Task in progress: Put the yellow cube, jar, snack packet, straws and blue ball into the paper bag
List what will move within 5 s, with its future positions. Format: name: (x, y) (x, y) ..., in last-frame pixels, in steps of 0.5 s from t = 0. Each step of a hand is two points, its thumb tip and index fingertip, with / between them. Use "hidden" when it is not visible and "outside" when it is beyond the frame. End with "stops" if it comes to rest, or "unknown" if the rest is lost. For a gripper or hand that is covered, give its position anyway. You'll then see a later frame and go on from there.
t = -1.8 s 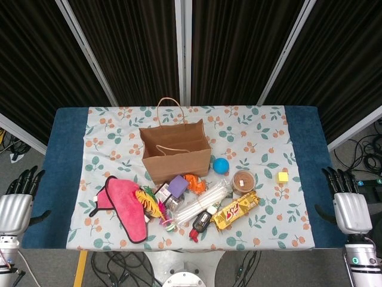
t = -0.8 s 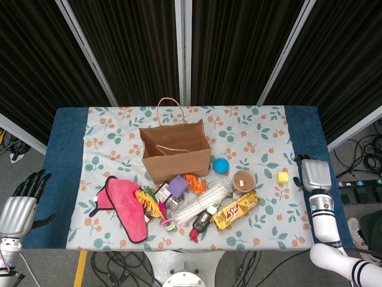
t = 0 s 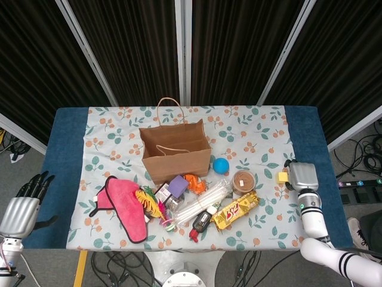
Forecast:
yellow cube: (282, 178) (282, 178) (281, 175) (276, 167) (249, 142) (201, 133) hidden hidden hidden hidden hidden
left robot hand: (58, 216)/(54, 176) (56, 216)/(52, 176) (56, 216)/(52, 175) (56, 215)/(52, 174) (56, 214)/(51, 174) (53, 213)/(48, 173) (52, 212)/(47, 172) (57, 214)/(52, 173) (57, 215)/(53, 174) (56, 215)/(51, 174) (54, 213)/(49, 173)
right robot hand: (286, 184)/(285, 166) (283, 182)/(282, 169) (281, 180)/(281, 168) (277, 173)/(277, 161) (251, 149)/(249, 134) (205, 140)/(198, 119) (207, 142)/(194, 106) (244, 172)/(233, 144) (255, 185)/(247, 159) (254, 190)/(247, 164) (248, 194)/(241, 167)

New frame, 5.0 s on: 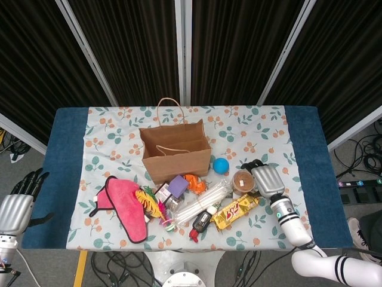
clear jar with brown contents: (243, 182) (243, 182) (242, 181) (242, 182) (238, 168) (231, 145) (193, 131) (186, 135) (189, 136) (183, 147) (159, 160)
left robot hand: (54, 213)/(49, 173) (53, 213)/(49, 173) (52, 213)/(48, 173) (51, 214)/(47, 173) (53, 214)/(48, 173) (55, 213)/(50, 172) (48, 210)/(41, 169) (45, 210)/(36, 168) (47, 209)/(38, 168) stops
right robot hand: (248, 194)/(241, 167) (246, 193)/(240, 166) (245, 193)/(237, 166) (244, 193)/(237, 168) (241, 181)/(233, 153) (235, 162)/(227, 129) (198, 148)/(185, 114) (189, 150)/(177, 118) (192, 151)/(180, 118) (189, 147)/(175, 108) (196, 149)/(183, 111)

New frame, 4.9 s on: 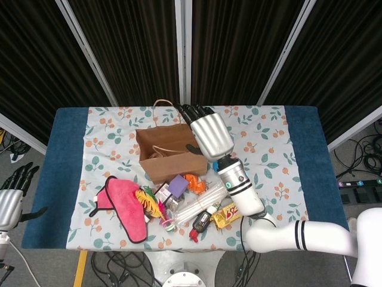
gold snack packet: (236, 210) (236, 210) (236, 210) (236, 210) (235, 211) (236, 214) (241, 206) (232, 173) (201, 135) (181, 127) (184, 145)
left robot hand: (47, 207)/(39, 166) (51, 209)/(44, 167) (54, 210)/(48, 169) (51, 210)/(44, 169) (47, 209)/(40, 168) (45, 209)/(36, 169) (48, 210)/(40, 169) (50, 209)/(42, 168) (46, 207)/(37, 166) (42, 206)/(32, 165) (40, 206)/(28, 165)
right robot hand: (186, 145)/(173, 105) (233, 164)/(224, 136) (259, 204)/(247, 183) (256, 212)/(243, 191) (250, 214)/(237, 194) (246, 217)/(235, 199) (255, 211)/(245, 192) (251, 180)/(242, 158) (221, 144)/(210, 118) (195, 135)/(181, 109) (183, 136)/(165, 108)

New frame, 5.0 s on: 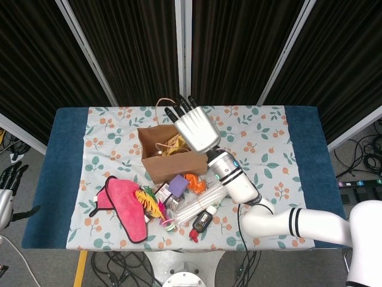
pack of white straws: (202, 203) (202, 203) (202, 203) (202, 203) (202, 203) (202, 203) (201, 200) (196, 182) (196, 125) (193, 105) (185, 122)
left robot hand: (40, 206)/(28, 165) (43, 206)/(34, 165) (45, 208)/(35, 167) (41, 208)/(31, 167) (34, 207)/(21, 166) (32, 208)/(18, 168) (33, 208)/(18, 168) (37, 207)/(24, 167) (39, 206)/(27, 165) (37, 206)/(24, 165) (36, 206)/(23, 166)
right robot hand: (183, 136)/(165, 108) (217, 137)/(202, 105) (228, 186)/(215, 165) (212, 211)/(200, 197) (199, 212)/(187, 197) (198, 212)/(186, 196) (198, 210)/(187, 195) (196, 192)/(182, 176) (189, 142)/(173, 124) (189, 120)/(178, 101) (189, 127)/(182, 103)

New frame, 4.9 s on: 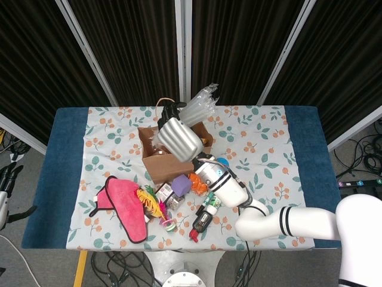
pack of white straws: (186, 116) (184, 145) stops
blue ball: (221, 166) (221, 166) (221, 166) (221, 166) (221, 166) (221, 166) (221, 166) (220, 165) (222, 155) (216, 139) (191, 130)
left robot hand: (36, 206)/(23, 166) (37, 206)/(23, 166) (42, 206)/(29, 164) (44, 207)/(33, 166) (43, 208)/(32, 167) (42, 209)/(32, 168) (40, 209)/(31, 168) (40, 208)/(30, 168) (42, 208)/(32, 168) stops
right robot hand: (189, 126)/(186, 105) (193, 133)/(166, 98) (196, 136)/(183, 100) (248, 155)/(242, 124) (235, 173)/(232, 149) (225, 175)/(221, 152) (222, 175)/(219, 155) (221, 174)/(218, 156) (223, 166)/(221, 146) (217, 151)/(214, 128) (193, 143)/(188, 118)

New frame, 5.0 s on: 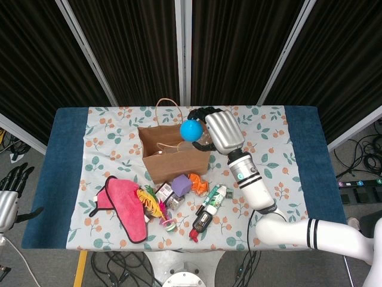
blue ball: (191, 130) (158, 158) (156, 158) (155, 157) (155, 159) hidden hidden hidden hidden hidden hidden
left robot hand: (44, 207)/(34, 167) (44, 207)/(35, 167) (47, 207)/(38, 167) (46, 209)/(36, 167) (43, 209)/(33, 168) (42, 208)/(30, 168) (39, 207)/(26, 168) (37, 207)/(24, 168) (35, 208)/(22, 168) stops
right robot hand: (193, 143)/(188, 118) (192, 143)/(187, 94) (225, 177)/(214, 149) (209, 212)/(192, 191) (196, 210)/(180, 194) (193, 196)/(171, 179) (189, 187)/(164, 170) (187, 190)/(162, 173) (188, 189)/(164, 173) (191, 189)/(166, 173) (193, 188)/(168, 172)

